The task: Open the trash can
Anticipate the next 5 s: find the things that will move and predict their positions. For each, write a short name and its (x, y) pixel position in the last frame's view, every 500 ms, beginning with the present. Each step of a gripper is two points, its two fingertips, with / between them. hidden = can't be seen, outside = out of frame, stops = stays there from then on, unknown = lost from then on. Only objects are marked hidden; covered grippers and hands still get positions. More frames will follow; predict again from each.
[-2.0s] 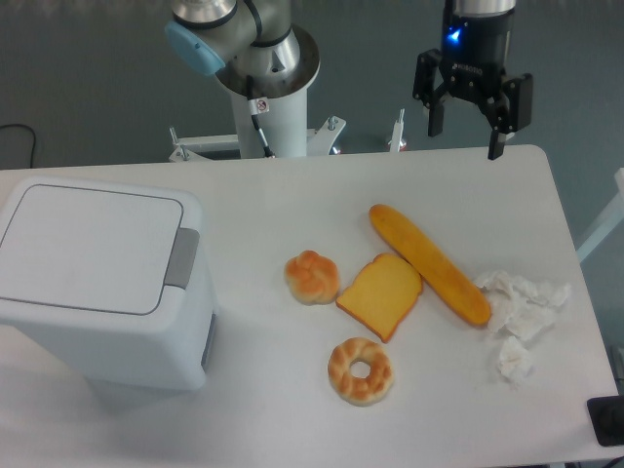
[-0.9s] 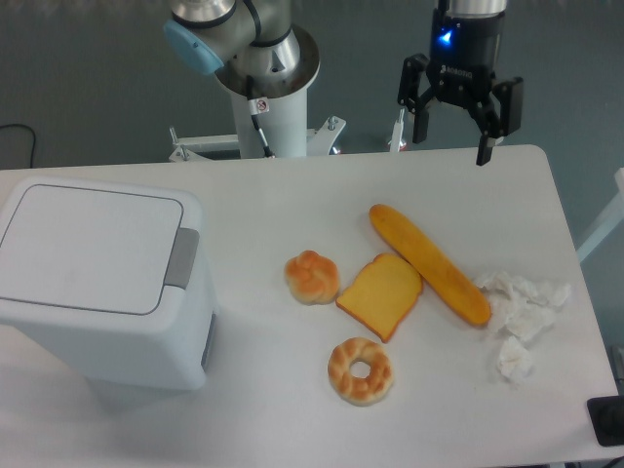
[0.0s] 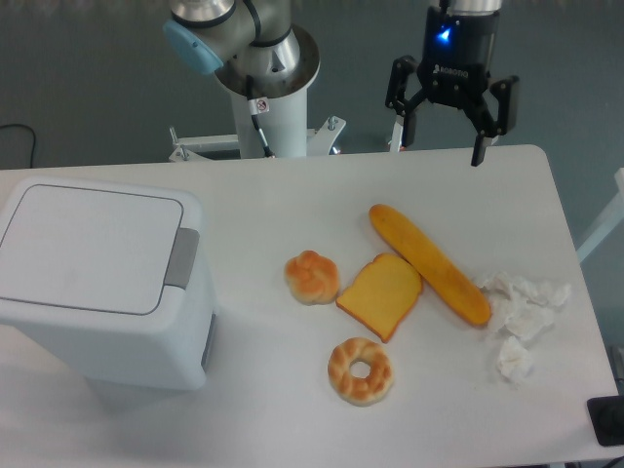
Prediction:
gripper: (476, 163)/(411, 145) (451, 171)/(383, 154) (445, 176)/(374, 162) (424, 198)/(350, 188) (392, 216)/(317, 204) (347, 234)/(272, 218) (341, 234)/(264, 217) (336, 233)/(259, 216) (330, 245)/(254, 231) (312, 255)/(239, 239) (295, 266)/(223, 249)

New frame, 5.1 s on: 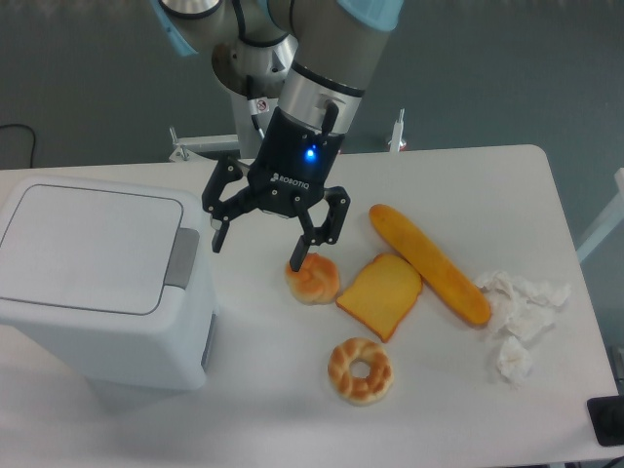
white trash can lid: (91, 249) (91, 249) (91, 249) (91, 249) (91, 249) (91, 249) (91, 249) (91, 249) (91, 249) (91, 249) (60, 229)
gripper: (292, 268)/(219, 250) (274, 275)/(202, 257) (270, 281)/(199, 263) (263, 283)/(193, 265) (263, 283)/(193, 265) (262, 284)/(193, 266) (256, 287)/(188, 269) stops

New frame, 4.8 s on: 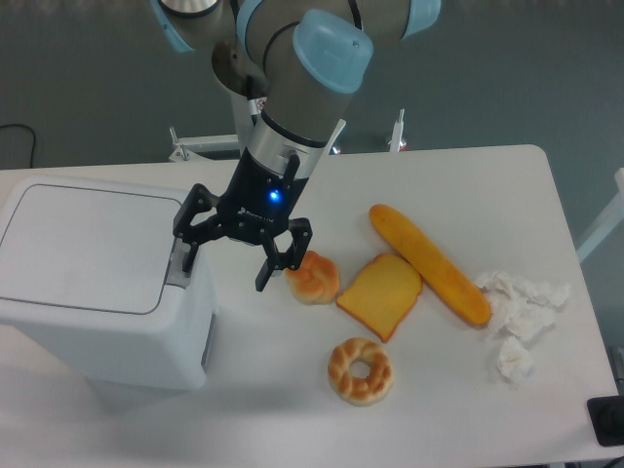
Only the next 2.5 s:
white trash can lid: (91, 249) (21, 205) (15, 211) stops
gripper: (257, 286)/(189, 268) (255, 286)/(188, 268) (256, 286)/(188, 268) (256, 284)/(187, 265) (267, 283)/(196, 264) (313, 267)/(238, 257)

